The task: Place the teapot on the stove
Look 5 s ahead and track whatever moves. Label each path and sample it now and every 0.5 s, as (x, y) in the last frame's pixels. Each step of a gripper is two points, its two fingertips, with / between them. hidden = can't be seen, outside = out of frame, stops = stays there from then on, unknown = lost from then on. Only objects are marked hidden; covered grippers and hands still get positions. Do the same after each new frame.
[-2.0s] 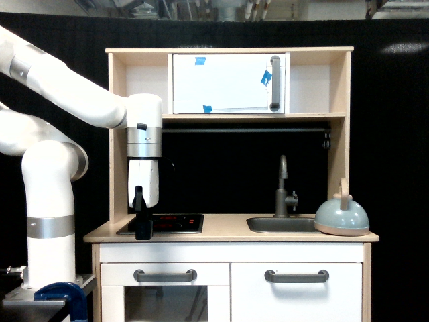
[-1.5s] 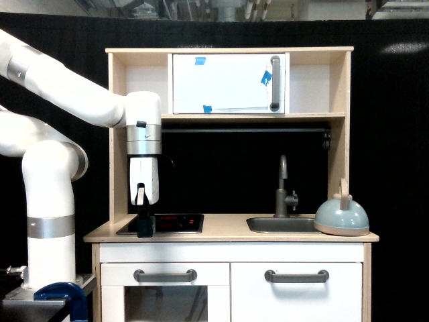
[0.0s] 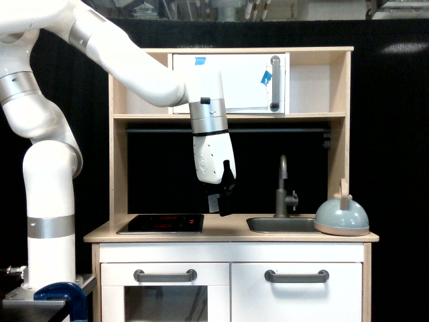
gripper: (208, 206)/(227, 212) (236, 196)/(263, 201) (263, 194)/(298, 199) (288, 187)/(328, 193) (311, 183)/(353, 189) (319, 182)/(360, 188) (324, 181)/(363, 187) (326, 182)/(364, 188) (327, 184)/(364, 189) (342, 190)/(349, 191) (343, 192)/(343, 192)

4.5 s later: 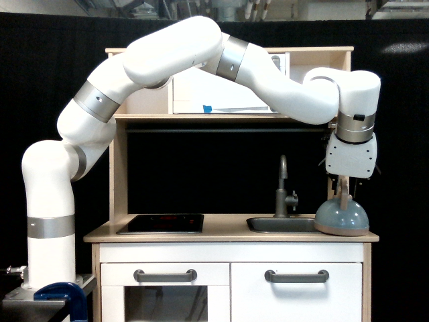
blue-green toy teapot: (342, 212) (338, 209) (334, 206) (310, 195) (268, 197) (237, 192) (203, 197) (180, 194) (162, 202) (164, 200) (162, 204)
gripper: (342, 190)/(349, 191) (343, 192)/(343, 192) (334, 186)/(334, 186) (308, 178)/(308, 178) (267, 177)/(267, 177) (233, 176)/(233, 176) (199, 177)/(199, 177) (175, 177)/(175, 177) (159, 184)/(159, 184) (157, 184)/(157, 184) (144, 181)/(167, 185)

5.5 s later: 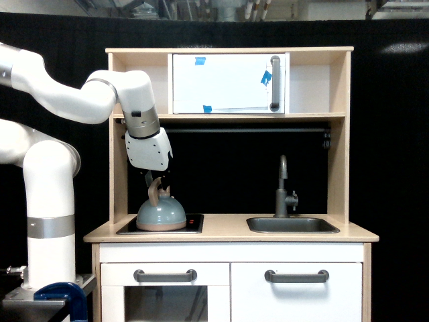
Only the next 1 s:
gripper: (143, 177)/(173, 182) (144, 156)/(174, 160) (146, 138)/(176, 142)

